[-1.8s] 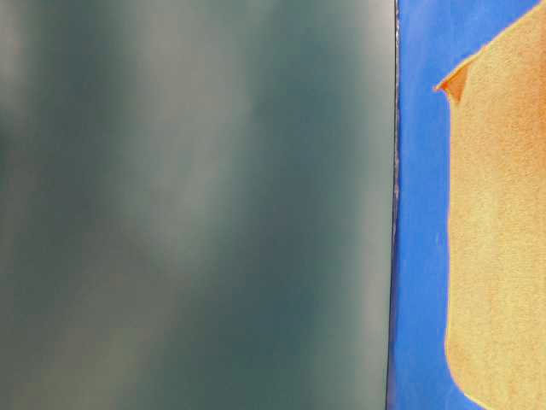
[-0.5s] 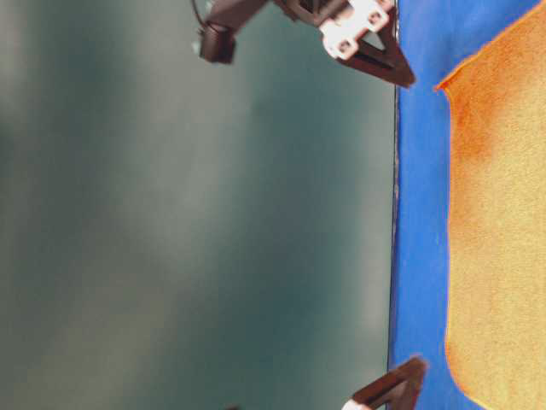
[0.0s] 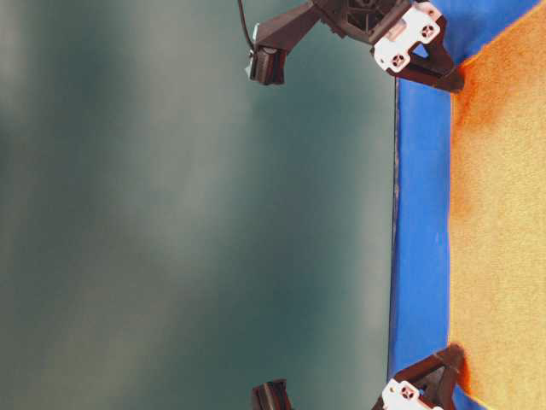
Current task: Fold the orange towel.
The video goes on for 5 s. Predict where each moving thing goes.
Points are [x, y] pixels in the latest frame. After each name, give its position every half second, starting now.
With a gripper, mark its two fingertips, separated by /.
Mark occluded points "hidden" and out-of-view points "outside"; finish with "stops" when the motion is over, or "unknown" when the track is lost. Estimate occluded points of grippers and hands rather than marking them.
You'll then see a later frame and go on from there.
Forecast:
orange towel: [500, 218] [500, 217] [488, 219] [480, 219] [505, 209] [530, 202] [532, 205] stops
left gripper: [455, 345]/[462, 352] [452, 354]/[457, 359] [423, 357]/[426, 361] [404, 367]/[408, 372] [436, 385]/[440, 391] outside outside outside [446, 399]/[462, 408] [498, 402]/[518, 407] outside
right gripper: [456, 91]/[462, 85] [450, 92]/[455, 87] [428, 87]/[432, 83] [411, 66]/[416, 61] [427, 45]/[433, 39] outside outside outside [462, 28]/[483, 22] [505, 24]/[525, 20] [532, 23]/[543, 19]

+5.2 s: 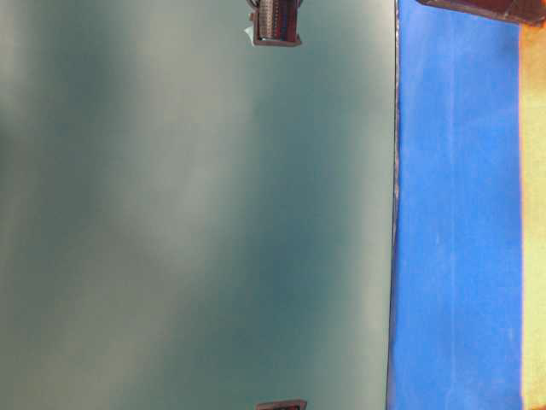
orange towel: [532, 205] [505, 204] [435, 205] [395, 193] [407, 165] [418, 136] [438, 79] [457, 25] [471, 92] [486, 144] [488, 152]
left gripper: outside outside [342, 389]/[347, 396] [279, 329]/[286, 336] [308, 199]/[318, 206] [336, 72]/[349, 79] outside outside [459, 79]/[470, 85] [492, 165]/[506, 172] [508, 183]/[523, 192]
right gripper: [537, 22]/[542, 18] [472, 26]/[477, 20] [346, 22]/[351, 17] [291, 41]/[297, 37] [293, 110]/[298, 106] [294, 177]/[299, 173] outside outside [361, 172]/[365, 167] [362, 180]/[367, 175] [365, 180]/[370, 176]

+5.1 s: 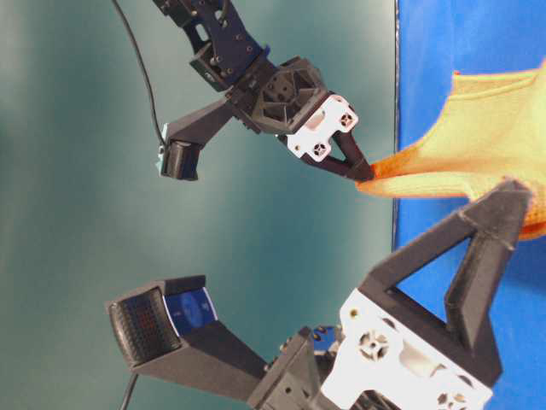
orange towel: [488, 152] [490, 160] [491, 168] [492, 173] [492, 173] [492, 173] [492, 173] [492, 173] [494, 176] [483, 174] [487, 170]
left gripper: [510, 183]/[526, 192] [393, 239]/[394, 251] [276, 296]/[263, 309] [196, 344]/[173, 359] [211, 370]/[188, 387] [254, 297]/[267, 306] [399, 221]/[408, 226] [450, 220]/[458, 225] [447, 235]/[452, 238] [422, 235]/[427, 239] [442, 251]/[449, 256]
right gripper: [366, 180]/[371, 176] [329, 135]/[338, 128] [293, 89]/[305, 80] [266, 51]/[282, 39] [268, 33]/[282, 18] [291, 65]/[301, 57] [401, 114]/[408, 109] [458, 119]/[465, 114] [455, 125]/[460, 120] [437, 120]/[442, 114] [439, 100]/[445, 94]

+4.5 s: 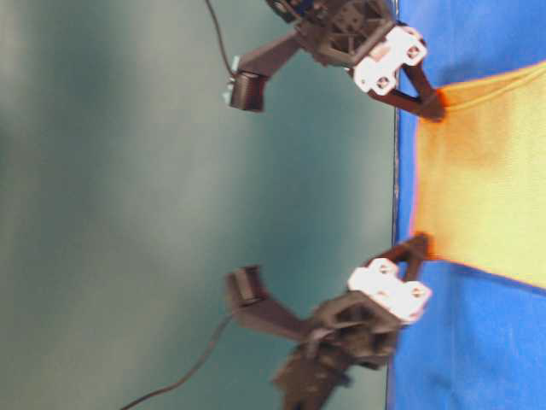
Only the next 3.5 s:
orange towel: [483, 174] [487, 170] [492, 166] [522, 162] [526, 167] stops
left gripper: [421, 235]/[427, 239] [442, 251]/[449, 256] [464, 266]/[472, 272] [524, 279]/[534, 288] [544, 301]/[544, 314] [515, 312]/[522, 352] [412, 335]/[444, 372] outside
right gripper: [437, 120]/[442, 114] [439, 100]/[445, 94] [443, 79]/[449, 73] [512, 53]/[520, 45] [544, 60]/[544, 50] [514, 38]/[519, 12] [408, 41]/[429, 20] outside

